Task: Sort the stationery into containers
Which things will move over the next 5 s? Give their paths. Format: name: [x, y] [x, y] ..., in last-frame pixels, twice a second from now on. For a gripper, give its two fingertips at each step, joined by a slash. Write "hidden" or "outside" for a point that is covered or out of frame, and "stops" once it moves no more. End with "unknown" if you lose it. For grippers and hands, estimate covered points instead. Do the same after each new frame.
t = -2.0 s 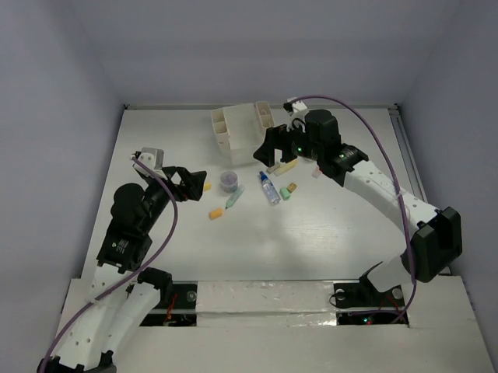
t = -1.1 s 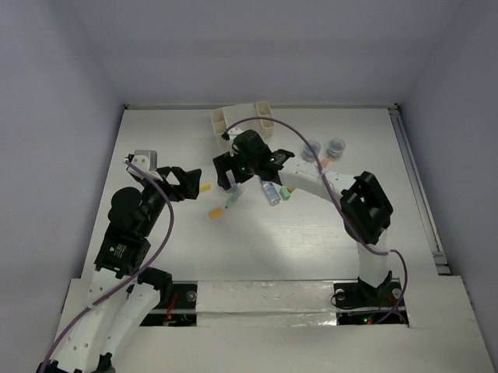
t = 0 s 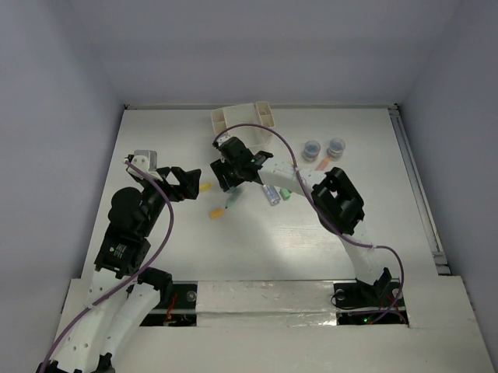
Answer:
clear jar of purple paper clips: [229, 182] hidden hidden hidden hidden [236, 128] stops
clear jar of blue paper clips: [311, 151] [311, 151] hidden hidden [311, 151] [311, 151] [311, 151] [311, 151] [311, 151] [311, 151] [305, 131]
robot's left gripper: [170, 167]/[199, 169] [170, 167]/[199, 169] [171, 167]/[200, 169] [172, 167]/[201, 169] [173, 168]/[202, 170] [173, 168]/[202, 170] [173, 168]/[202, 170] [177, 168]/[206, 171] [180, 169]/[208, 172] stops
robot's right gripper: [222, 186]/[235, 178] [214, 154]/[229, 146] [220, 92]/[237, 86] [229, 104]/[244, 98] [229, 108]/[243, 103] [225, 105]/[245, 100] [252, 108]/[274, 103] [306, 136]/[329, 137] [303, 150]/[324, 151] [305, 148]/[320, 149] [304, 126]/[320, 126]

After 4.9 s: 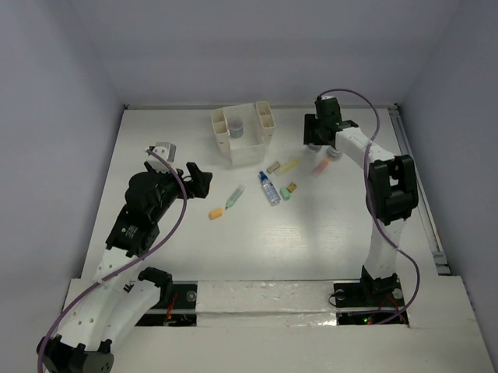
clear jar of blue paper clips: [315, 141] [265, 94] hidden hidden [244, 139] stops
robot's right gripper: [308, 140]/[323, 140] [262, 89]/[279, 85] [238, 114]/[252, 108] [239, 121]/[253, 115] [236, 121]/[254, 113] [253, 120]/[273, 113] [330, 140]/[354, 146] [326, 144]/[348, 149] [332, 143]/[347, 146] [301, 111]/[317, 111] [233, 119]/[247, 114]

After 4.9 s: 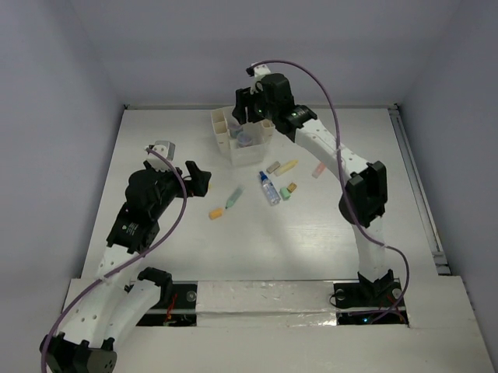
robot's left gripper: [181, 170]/[209, 172] [181, 170]/[209, 172] [182, 170]/[209, 172] [181, 170]/[209, 172] [181, 170]/[209, 172] [181, 169]/[209, 172] [169, 173]/[195, 165] [184, 173]/[187, 172] [187, 172]/[194, 169] [189, 175]/[194, 173] [189, 174]/[190, 174]
robot's right gripper: [235, 112]/[249, 107] [236, 138]/[249, 132] [242, 139]/[255, 131] [243, 143]/[255, 135] [246, 144]/[258, 135] [236, 141]/[255, 129] [252, 132]/[254, 131] [273, 181]/[278, 179] stops

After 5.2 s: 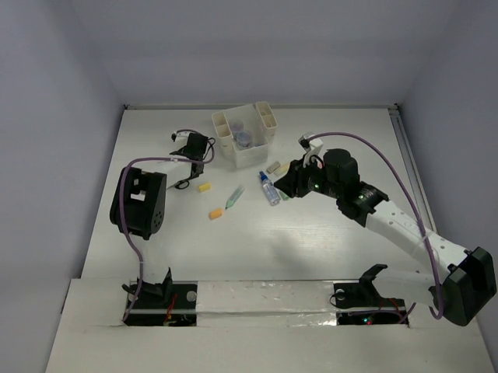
black-handled scissors: [177, 183] hidden [195, 147] [198, 149] [199, 148] [215, 136] [237, 119] [266, 91] [274, 92] [267, 100] [264, 106]
robot's left gripper: [185, 173]/[186, 173] [176, 119]/[177, 118] [198, 132]/[199, 131] [202, 135]/[202, 135] [203, 134]/[203, 134] [199, 140]/[203, 136] [189, 148]/[204, 139] [170, 161]/[197, 158] [173, 175]/[200, 174] stops
robot's right gripper: [272, 184]/[278, 181] [260, 183]/[271, 176] [214, 177]/[228, 165] [199, 160]/[214, 148] [206, 153]/[207, 152] [209, 152]/[209, 152] [226, 139]/[226, 139] [270, 93]/[270, 93] [275, 100]/[275, 100] [269, 107]/[270, 107] [262, 107]/[274, 104]

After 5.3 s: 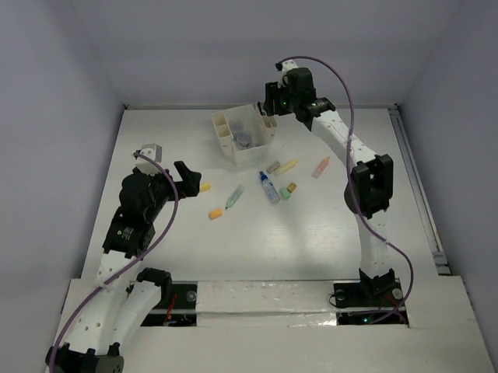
clear bottle with blue cap: [269, 189] [269, 189] [269, 189] [269, 189] [270, 191] [269, 184] [272, 143] [279, 101] [277, 104] [275, 107] [272, 110]
robot's left gripper: [171, 175]/[199, 173] [174, 177]/[201, 174] [182, 182]/[207, 179] [184, 181]/[210, 181] [190, 183]/[215, 185] stops
robot's right gripper: [263, 107]/[276, 104] [274, 128]/[286, 125] [278, 176]/[289, 173] [263, 177]/[274, 174] [262, 184]/[271, 181] [264, 188]/[271, 185] [256, 125]/[265, 123] [269, 90]/[277, 89] [268, 90]/[276, 90] [266, 96]/[274, 96] [266, 102]/[275, 102]

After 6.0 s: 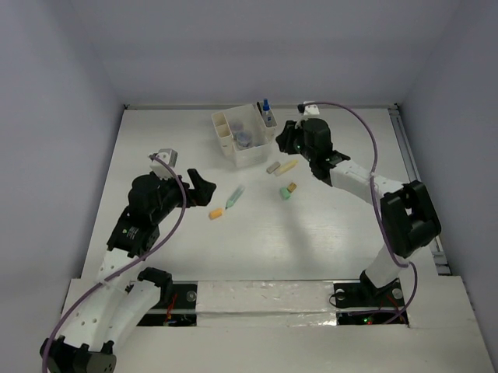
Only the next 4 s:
robot's right gripper: [275, 138]/[282, 137] [268, 171]/[285, 160] [265, 172]/[280, 161] [266, 173]/[279, 163] [267, 170]/[278, 162] [254, 157]/[268, 146] [265, 173]/[280, 162] [267, 171]/[278, 163] [267, 169]/[276, 162]

